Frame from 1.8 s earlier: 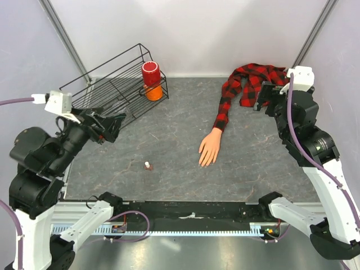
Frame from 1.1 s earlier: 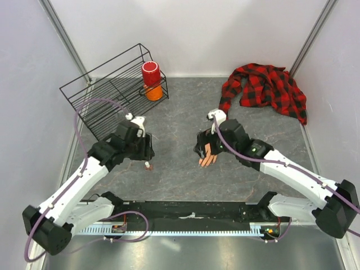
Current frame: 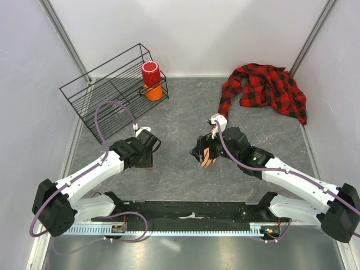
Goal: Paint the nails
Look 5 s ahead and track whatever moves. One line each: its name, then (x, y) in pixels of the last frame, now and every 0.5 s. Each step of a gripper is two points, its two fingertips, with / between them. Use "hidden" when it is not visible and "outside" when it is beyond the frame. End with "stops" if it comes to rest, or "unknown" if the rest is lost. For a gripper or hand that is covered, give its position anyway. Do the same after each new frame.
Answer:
nail polish bottle: (148, 168) (148, 168) (148, 168) (156, 162) (159, 161) (159, 163) (159, 163) (165, 166) (185, 164) (194, 164) (195, 163)
white brush cap: hidden hidden hidden (156, 156) (155, 159) (155, 161) (155, 161) (161, 163) (183, 158) (192, 156) (194, 155)
robot's left gripper: (143, 164)/(149, 164) (143, 165)/(149, 165) (147, 163)/(148, 163) (155, 151)/(157, 150) (154, 156)/(156, 156) (153, 157)/(155, 157) (154, 158)/(156, 157) (162, 159)/(163, 159) (180, 138)/(184, 148) (195, 149)/(194, 160) (196, 150)/(198, 160)
robot's right gripper: (191, 152)/(206, 144) (192, 153)/(207, 145) (191, 155)/(206, 147) (174, 176)/(184, 160) (161, 165)/(169, 153) (158, 165)/(162, 156) (158, 164)/(159, 161) (165, 167)/(166, 165) (186, 164)/(187, 161) (193, 167)/(194, 164) (196, 165)/(197, 162)

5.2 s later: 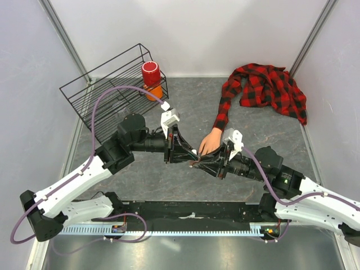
nail polish bottle: (195, 162) (195, 156) (195, 156) (195, 159) (195, 164) (196, 164) (198, 159) (199, 153) (198, 160) (197, 154) (199, 134)
white brush cap: (195, 153) (192, 146) (192, 146) (192, 149) (193, 157) (194, 157) (196, 152) (197, 146) (196, 153) (196, 158) hidden
robot's left gripper: (198, 154)/(198, 157) (196, 148)/(196, 148) (196, 148)/(196, 148) (195, 145)/(196, 154) (196, 151)/(195, 160) (196, 156)/(196, 158) (193, 126)/(194, 126) (187, 136)/(193, 147) (204, 156)/(203, 163) (202, 152)/(202, 152) (197, 120)/(202, 122)
robot's right gripper: (194, 163)/(196, 160) (193, 163)/(197, 152) (189, 160)/(192, 152) (190, 160)/(191, 156) (192, 171)/(192, 166) (188, 169)/(189, 164) (187, 140)/(191, 137) (194, 152)/(196, 148) (191, 169)/(191, 164) (192, 163)/(193, 158) (192, 132)/(196, 129)

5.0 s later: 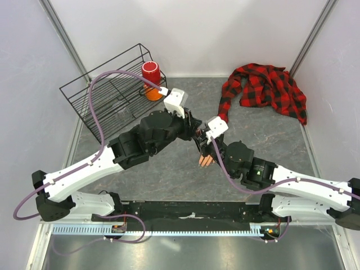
nail polish bottle: (199, 133) (201, 149) (199, 156) (198, 151) hidden (203, 151) (200, 151) hidden (204, 144) (202, 150) (202, 127)
white brush cap: hidden (201, 148) (198, 148) (197, 145) hidden (201, 144) (200, 141) (201, 126) (204, 131) (202, 142) hidden
robot's left gripper: (196, 120)/(202, 122) (189, 130)/(193, 141) (201, 147)/(200, 151) (204, 127)/(205, 130) (200, 121)/(212, 128) (195, 133)/(199, 148) (206, 142)/(206, 142) (202, 115)/(207, 116) (192, 125)/(199, 139) (204, 144)/(204, 149) (208, 114)/(208, 114)
robot's right gripper: (192, 132)/(196, 129) (197, 149)/(199, 145) (194, 160)/(195, 155) (193, 140)/(195, 136) (195, 135)/(199, 132) (198, 153)/(199, 148) (195, 151)/(197, 147) (200, 126)/(204, 124) (199, 140)/(202, 136) (196, 157)/(197, 152) (196, 127)/(199, 124)

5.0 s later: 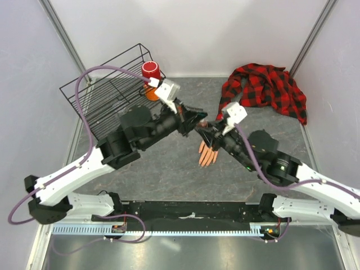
nail polish bottle: (202, 125) hidden (202, 149) (203, 134) (203, 130) (203, 144) (201, 154) (201, 154) (198, 144) (203, 139) (204, 152)
white brush cap: hidden hidden (201, 142) (201, 126) (201, 121) (200, 137) (199, 145) (199, 145) (196, 136) (200, 131) (203, 145)
robot's left gripper: (208, 114)/(208, 114) (201, 120)/(214, 129) (199, 137)/(201, 151) (203, 139)/(203, 139) (204, 120)/(209, 123) (192, 131)/(201, 145) (198, 142)/(203, 151) (200, 147)/(201, 148) (197, 137)/(197, 137) (190, 128)/(205, 135) (192, 134)/(194, 146)
robot's right gripper: (196, 127)/(199, 124) (199, 135)/(202, 131) (197, 151)/(199, 147) (193, 148)/(196, 144) (199, 131)/(204, 128) (198, 146)/(201, 142) (197, 156)/(199, 152) (197, 157)/(199, 153) (195, 146)/(198, 142) (196, 140)/(200, 136) (199, 154)/(201, 150)

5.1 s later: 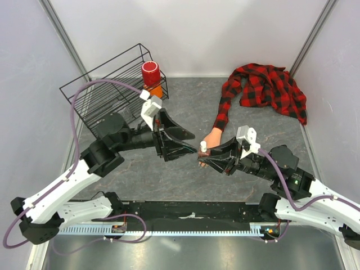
nail polish bottle: (204, 154) (200, 157) (200, 147) (205, 137) (213, 145) (212, 151) (210, 152) (210, 150) (205, 138) (206, 141) (209, 161)
white brush cap: (204, 146) (200, 148) (200, 141) hidden (215, 138) (212, 143) (211, 144) (211, 141) (204, 130) (205, 133) (208, 154)
robot's left gripper: (195, 137)/(197, 148) (202, 146)/(201, 152) (204, 131)/(204, 131) (202, 125)/(210, 130) (188, 130)/(195, 149) (208, 140)/(211, 154) (213, 139)/(215, 148) (215, 142)/(215, 143) (205, 128)/(207, 129) (193, 127)/(206, 140) (203, 139)/(203, 152)
robot's right gripper: (199, 156)/(201, 151) (195, 160)/(197, 155) (194, 143)/(197, 139) (198, 136)/(202, 133) (208, 148)/(210, 143) (205, 154)/(207, 150) (205, 155)/(207, 150) (205, 152)/(207, 148) (199, 140)/(203, 136) (201, 142)/(204, 139) (204, 164)/(205, 159)

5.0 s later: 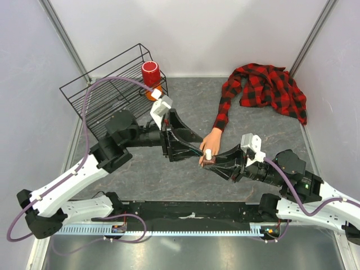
nail polish bottle: (209, 161) (205, 163) (203, 156) (201, 141) (201, 138) (200, 137) (200, 137) (206, 138) (227, 138) (250, 133) (249, 134)
white brush cap: (208, 154) (204, 154) (202, 148) (200, 135) (199, 132) (199, 131) (198, 129) (197, 126) (198, 127) (202, 141) (202, 154)
robot's left gripper: (203, 140)/(203, 152) (207, 148)/(205, 158) (207, 149)/(207, 149) (200, 115)/(200, 115) (201, 122)/(201, 122) (202, 124)/(202, 124) (201, 123)/(201, 123) (200, 119)/(200, 119) (199, 119)/(199, 119) (205, 138)/(205, 138) (206, 150)/(206, 150)
robot's right gripper: (204, 164)/(205, 159) (200, 166)/(201, 161) (198, 161)/(200, 156) (195, 129)/(199, 126) (196, 136)/(200, 133) (197, 138)/(200, 135) (196, 139)/(200, 135) (199, 142)/(202, 138) (228, 138)/(232, 137) (245, 134)/(250, 134) (244, 134)/(248, 134)

